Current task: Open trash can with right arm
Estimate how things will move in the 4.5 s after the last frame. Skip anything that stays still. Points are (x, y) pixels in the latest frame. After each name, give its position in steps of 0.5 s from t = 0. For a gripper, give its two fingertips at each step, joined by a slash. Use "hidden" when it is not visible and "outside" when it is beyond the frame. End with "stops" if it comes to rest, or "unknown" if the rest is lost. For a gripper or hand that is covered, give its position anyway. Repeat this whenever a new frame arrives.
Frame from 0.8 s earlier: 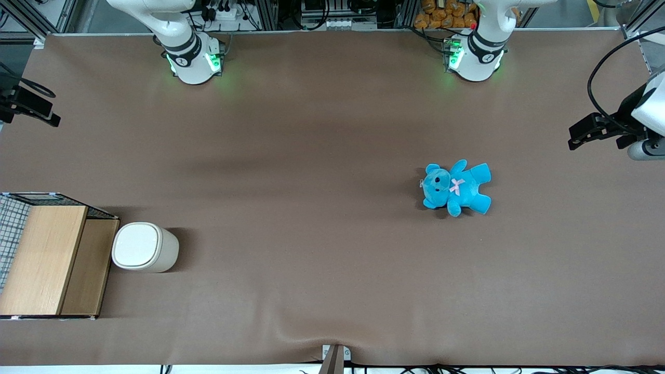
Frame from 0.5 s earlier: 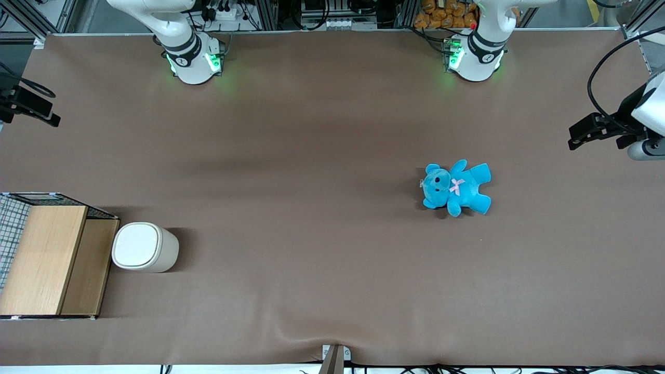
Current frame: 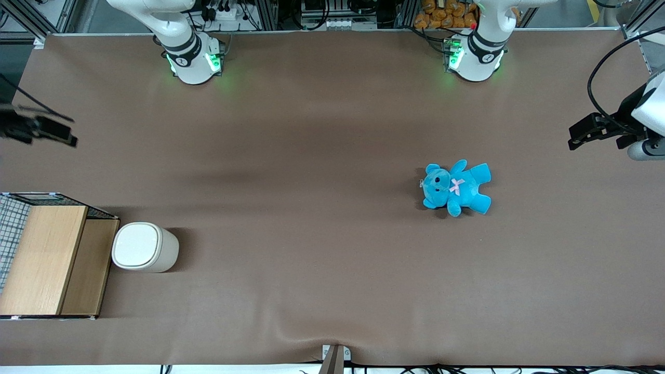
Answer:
left gripper: (76, 145)/(77, 139) (91, 178)/(92, 172) (106, 211)/(107, 205) (117, 232)/(118, 226) (122, 235)/(123, 229) (128, 238)/(128, 233) (114, 226)/(114, 221) (85, 198)/(87, 190) (74, 155)/(75, 148) (64, 124)/(66, 116)

